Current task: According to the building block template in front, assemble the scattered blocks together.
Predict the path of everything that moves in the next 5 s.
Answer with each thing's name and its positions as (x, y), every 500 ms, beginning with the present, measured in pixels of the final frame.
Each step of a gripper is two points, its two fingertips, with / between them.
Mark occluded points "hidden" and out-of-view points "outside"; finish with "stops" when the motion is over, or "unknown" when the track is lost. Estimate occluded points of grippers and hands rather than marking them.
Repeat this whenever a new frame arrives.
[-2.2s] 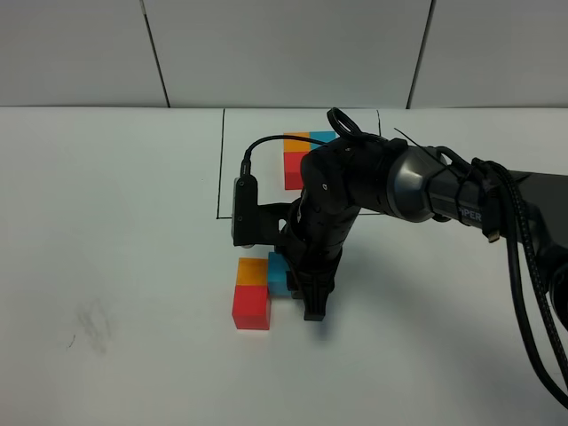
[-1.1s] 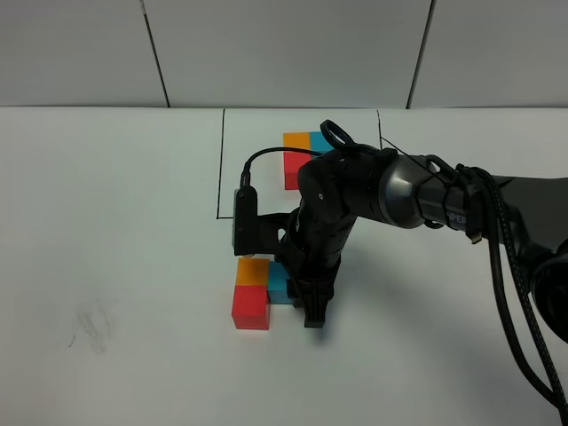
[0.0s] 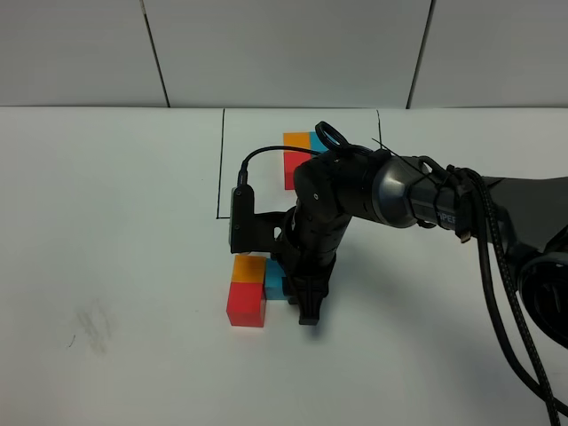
black robot gripper: (293, 296)/(293, 268) (293, 297)/(293, 267) (295, 299)/(295, 262) (303, 300)/(303, 251) (335, 270)/(332, 225) (387, 244)/(384, 202) (452, 235)/(457, 195) (489, 233)/(500, 194) outside outside outside

